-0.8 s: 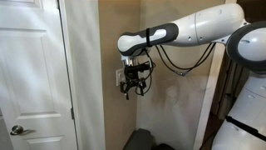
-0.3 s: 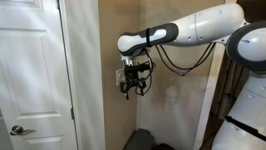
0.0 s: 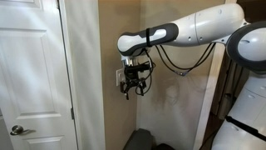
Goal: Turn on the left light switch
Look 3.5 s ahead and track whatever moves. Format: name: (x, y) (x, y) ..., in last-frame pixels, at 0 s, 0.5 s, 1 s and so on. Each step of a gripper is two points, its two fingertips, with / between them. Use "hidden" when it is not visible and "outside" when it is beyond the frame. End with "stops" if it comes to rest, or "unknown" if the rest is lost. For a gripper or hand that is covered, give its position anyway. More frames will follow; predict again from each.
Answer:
black robot gripper: (128, 99)/(143, 95) (127, 99)/(139, 97) (125, 94)/(133, 93) (123, 89)/(127, 88) (122, 83)/(124, 83) (122, 78)/(123, 78) (120, 77)/(121, 77) (118, 76)/(120, 76)

